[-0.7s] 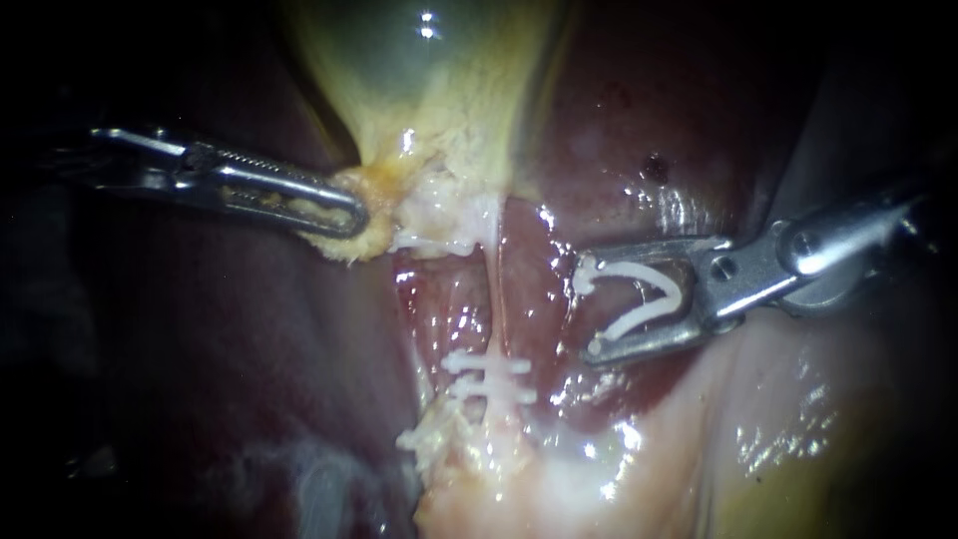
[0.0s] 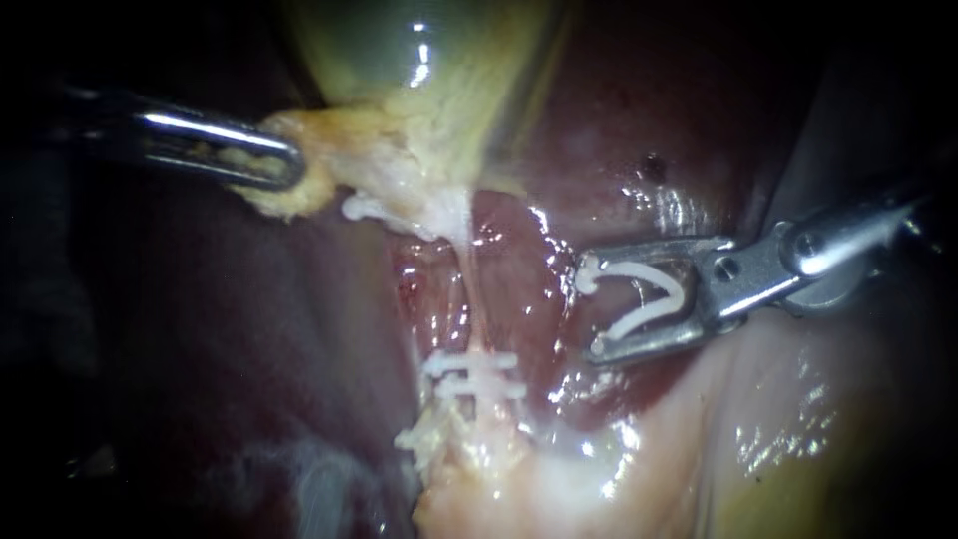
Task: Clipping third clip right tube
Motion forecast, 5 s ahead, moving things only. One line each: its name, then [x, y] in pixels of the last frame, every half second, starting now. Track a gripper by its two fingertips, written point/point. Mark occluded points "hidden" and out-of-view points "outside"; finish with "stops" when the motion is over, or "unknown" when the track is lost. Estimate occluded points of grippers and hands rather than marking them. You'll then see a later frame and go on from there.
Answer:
white V-shaped surgical clip: [632, 298] [603, 280] [575, 263] [546, 244] [507, 235] [470, 245] [440, 251] [426, 262] [415, 271] [401, 274] [409, 270]
yellow-green gallbladder: [416, 88] [410, 89] [403, 89] [398, 90] stops
thin pink tissue tube: [474, 304] [466, 300] [457, 295] [451, 292] [451, 292] [445, 293] [446, 293] [445, 295] [436, 297] [424, 298] [435, 299]
left gripper: [302, 160]/[290, 186] [287, 156]/[275, 183] [272, 153]/[260, 181] [260, 150]/[248, 180] stops
right gripper: [579, 256]/[585, 359] [554, 241]/[553, 341] [529, 226]/[520, 322] [503, 209]/[487, 299] [467, 201]/[448, 282] [431, 210]/[413, 287] [401, 220]/[384, 292] [384, 236]/[370, 306] [370, 245]/[357, 318] [352, 246]/[338, 322] [360, 244]/[350, 311]

